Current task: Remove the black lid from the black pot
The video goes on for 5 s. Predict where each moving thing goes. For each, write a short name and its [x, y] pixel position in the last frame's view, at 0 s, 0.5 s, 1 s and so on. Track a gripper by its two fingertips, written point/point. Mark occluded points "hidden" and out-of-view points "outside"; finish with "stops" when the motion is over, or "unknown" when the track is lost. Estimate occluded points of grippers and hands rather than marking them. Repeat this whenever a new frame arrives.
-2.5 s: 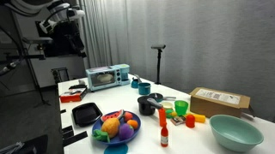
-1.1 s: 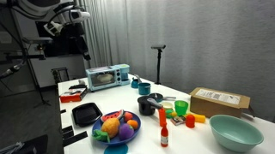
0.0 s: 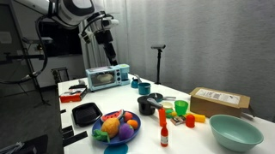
black lid with grey handle: [147, 100] [147, 100] [147, 100] [147, 100] [147, 100] [147, 100] [147, 100] [147, 100] [147, 100] [146, 100] [142, 94]
gripper: [116, 65]/[113, 64] [120, 70]/[118, 68] [133, 82]/[133, 78] [146, 90]/[150, 85] [148, 92]/[152, 86] [147, 96]/[151, 91] [155, 100]/[160, 93] [152, 107]/[157, 101] [154, 108]/[158, 103] [157, 105]/[159, 103] [152, 101]/[154, 99]

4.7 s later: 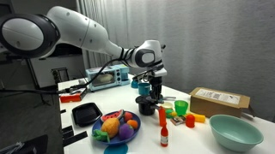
black lid with grey handle: [146, 100] [140, 92] [134, 86] [127, 85] [124, 89] [123, 95] [123, 103] stops
gripper: [157, 104]/[158, 102] [151, 97]/[152, 95] [146, 87]/[146, 85] [137, 84]/[136, 82] [134, 87]/[132, 86] [132, 94]/[131, 93] [134, 96]/[130, 93] [139, 94]/[135, 91] [149, 92]/[146, 89] [152, 98]/[150, 96] [150, 101]/[150, 100]

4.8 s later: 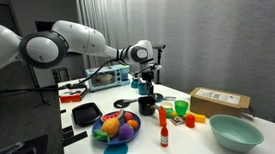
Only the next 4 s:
gripper: [151, 100]/[150, 99] [150, 105]/[148, 103] [149, 107]/[146, 103] [149, 107]/[146, 103] [149, 108]/[148, 106] [149, 109]/[147, 106] [148, 111]/[148, 110] [152, 106]/[152, 106] [153, 88]/[153, 88]

